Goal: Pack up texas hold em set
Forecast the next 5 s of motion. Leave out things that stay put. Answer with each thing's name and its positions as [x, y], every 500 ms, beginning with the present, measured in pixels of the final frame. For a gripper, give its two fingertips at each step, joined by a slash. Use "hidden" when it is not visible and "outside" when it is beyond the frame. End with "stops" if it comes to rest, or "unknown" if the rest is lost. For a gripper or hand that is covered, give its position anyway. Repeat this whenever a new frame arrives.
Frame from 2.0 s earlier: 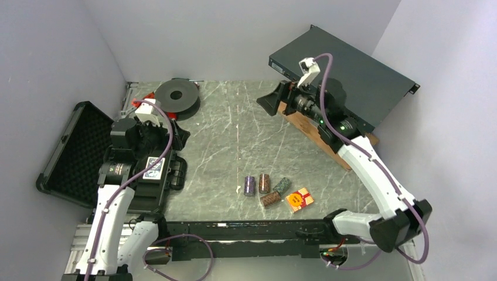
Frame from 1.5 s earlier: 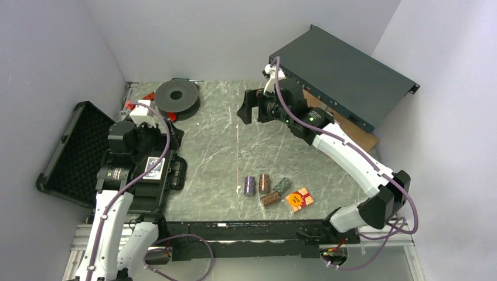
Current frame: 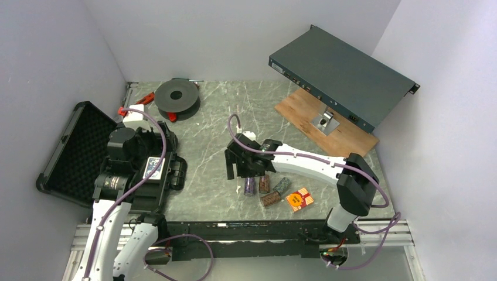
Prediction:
purple poker chip stack: [249, 186] [249, 186] [249, 186] [240, 181] hidden [230, 172] hidden hidden hidden hidden hidden
robot's left gripper: [147, 135]/[173, 133] [147, 135]/[173, 133] [147, 135]/[173, 133] [147, 135]/[173, 133] [147, 135]/[173, 133] [147, 135]/[173, 133] [147, 135]/[173, 133] [147, 135]/[173, 133] [134, 135]/[161, 131] [130, 132]/[158, 128] [132, 120]/[160, 122]
robot's right gripper: [230, 177]/[250, 175] [238, 184]/[254, 182] [241, 186]/[255, 185] [237, 184]/[246, 182] [228, 174]/[235, 168] [225, 174]/[235, 164] [232, 174]/[239, 167] [233, 172]/[239, 165] [224, 158]/[229, 151] [196, 139]/[200, 131] [175, 136]/[178, 127]

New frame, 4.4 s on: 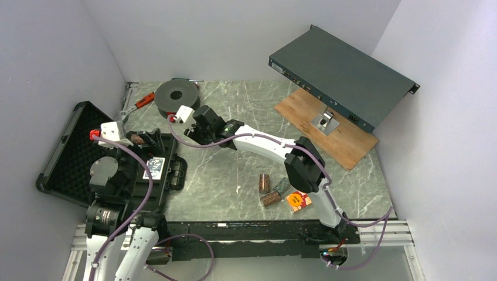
robot's left gripper: [130, 132]/[158, 128] [132, 121]/[161, 123] [125, 112]/[156, 119] [129, 111]/[160, 119] [132, 112]/[162, 120] stops
robot's right gripper: [198, 139]/[202, 131] [177, 136]/[180, 127] [168, 144]/[171, 135] [159, 153]/[162, 144] [156, 154]/[159, 146] [158, 154]/[160, 146] [161, 154]/[163, 145] [160, 155]/[164, 139] [164, 145]/[164, 145] [163, 148]/[163, 147] [164, 151]/[164, 151]

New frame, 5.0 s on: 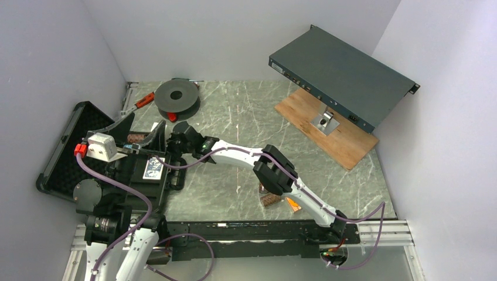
robot's left gripper: [133, 112]/[163, 119] [134, 112]/[164, 119] [134, 112]/[164, 118] [132, 112]/[162, 116] [142, 116]/[168, 112] [167, 119]/[188, 117] [210, 137]/[229, 140] [242, 160]/[260, 165] [251, 176]/[270, 179] [254, 181]/[271, 184] [254, 184]/[270, 186]
robot's right gripper: [164, 151]/[164, 151] [155, 149]/[155, 149] [157, 154]/[158, 151] [162, 150]/[166, 140] [191, 147]/[207, 132] [222, 137]/[242, 126] [264, 94]/[291, 92] [277, 93]/[305, 91] [278, 96]/[306, 94] stops

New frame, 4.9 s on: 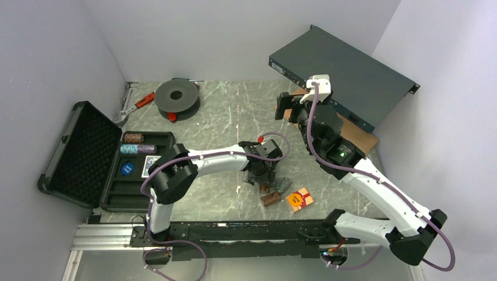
brown poker chip stack: [265, 183] [262, 183] [262, 183] [261, 183] [249, 173] [224, 148] [205, 125] hidden hidden hidden [153, 138]
robot's left gripper: [254, 184]/[270, 186] [258, 185]/[267, 186] [254, 183]/[268, 185] [256, 183]/[264, 184] [250, 181]/[257, 182] [224, 150]/[232, 148] [199, 121]/[207, 116] [172, 122]/[177, 115] [158, 131]/[161, 123] [154, 137]/[156, 130] [151, 141]/[152, 133]
robot's right gripper: [279, 96]/[308, 94] [279, 97]/[308, 94] [279, 97]/[308, 94] [279, 97]/[307, 95] [277, 98]/[305, 95] [274, 101]/[301, 97] [266, 101]/[293, 96] [260, 100]/[286, 94] [255, 108]/[280, 102] [249, 110]/[274, 103] [248, 111]/[272, 104]

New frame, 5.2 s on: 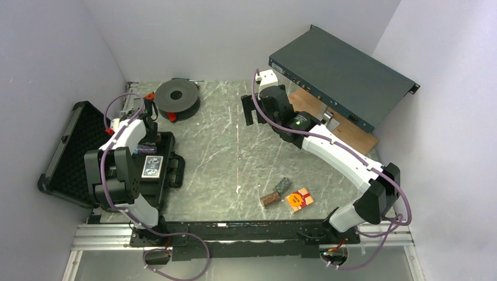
robot's left gripper: [151, 142]/[152, 133] [151, 143]/[152, 127] [148, 144]/[153, 123] [149, 143]/[166, 128] [156, 133]/[170, 125] [166, 132]/[169, 131] [164, 137]/[165, 137] [162, 139]/[162, 139] [160, 140]/[161, 140] [150, 138]/[160, 132] [143, 132]/[167, 122]
robot's right gripper: [248, 111]/[272, 104] [248, 113]/[272, 106] [249, 113]/[273, 105] [252, 116]/[275, 109] [257, 112]/[281, 105] [258, 113]/[282, 107] [258, 113]/[282, 107] [257, 114]/[282, 107] [257, 114]/[281, 107] [257, 115]/[281, 108] [253, 119]/[276, 111]

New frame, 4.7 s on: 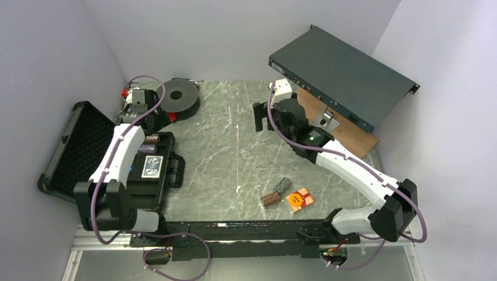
purple poker chip stack: [147, 149] hidden hidden hidden hidden hidden hidden [160, 150] stops
brown poker chip stack: [150, 138] [150, 138] [150, 138] [150, 138] [150, 138] [150, 138] [155, 139] [161, 140] stops
robot's left gripper: [145, 135]/[164, 124] [140, 134]/[166, 127] [132, 144]/[159, 137] stops
robot's right gripper: [256, 115]/[280, 108] [245, 122]/[267, 115] [199, 149]/[215, 139] [182, 159]/[192, 148] [175, 159]/[183, 150] [174, 164]/[177, 158] [178, 164]/[182, 159] [201, 157]/[201, 156] [214, 156]/[219, 150] [189, 158]/[195, 149] [186, 167]/[191, 158]

